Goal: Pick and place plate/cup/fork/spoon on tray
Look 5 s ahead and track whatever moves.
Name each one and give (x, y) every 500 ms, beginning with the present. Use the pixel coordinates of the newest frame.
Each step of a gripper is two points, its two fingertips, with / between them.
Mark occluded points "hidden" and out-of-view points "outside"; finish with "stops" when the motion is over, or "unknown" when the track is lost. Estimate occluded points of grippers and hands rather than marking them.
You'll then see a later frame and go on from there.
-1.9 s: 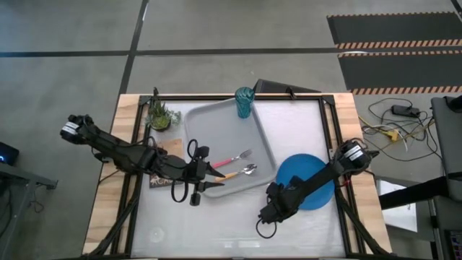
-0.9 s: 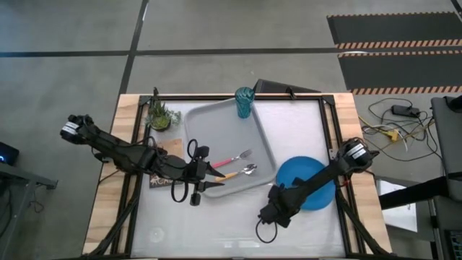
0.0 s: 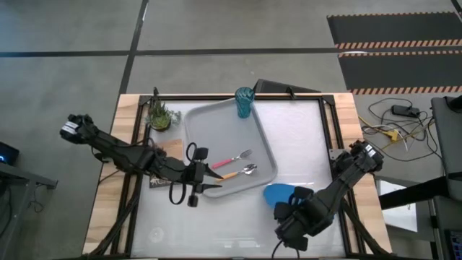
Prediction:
blue plate: (292, 199) (279, 207) (263, 199) (240, 165) (225, 145) (218, 139) stops
robot's left gripper: (223, 179)/(222, 185) (216, 180)/(215, 186) (202, 173)/(201, 179) (199, 171)/(198, 177) stops
robot's right gripper: (295, 222)/(295, 222) (290, 223)/(290, 223) (277, 215)/(277, 215) (252, 184)/(252, 184) (233, 159)/(233, 159) (226, 151)/(226, 151) (223, 151)/(223, 151) (222, 150)/(222, 150) (222, 150)/(222, 150) (222, 148)/(222, 148) (222, 149)/(222, 144)

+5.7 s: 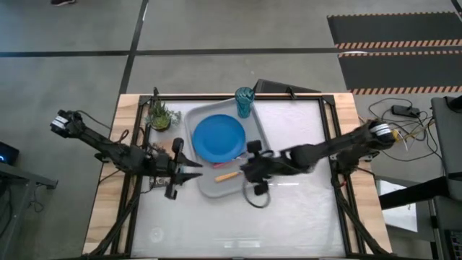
robot's left gripper: (203, 167)/(202, 173) (216, 150)/(216, 150) (219, 142)/(219, 142) (218, 137)/(218, 137) (216, 135)/(216, 135) (214, 132)/(214, 132) (223, 130)/(223, 130) (220, 145)/(220, 145) (199, 144)/(199, 144) (190, 146)/(190, 146) (187, 150)/(187, 150)
robot's right gripper: (239, 166)/(239, 165) (259, 169)/(259, 169) (267, 165)/(267, 165) (267, 161)/(267, 161) (267, 161)/(267, 161) (267, 161)/(267, 161) (266, 166)/(266, 166) (269, 157)/(269, 157) (282, 151)/(282, 151) (294, 146)/(294, 146) (296, 148)/(296, 148)

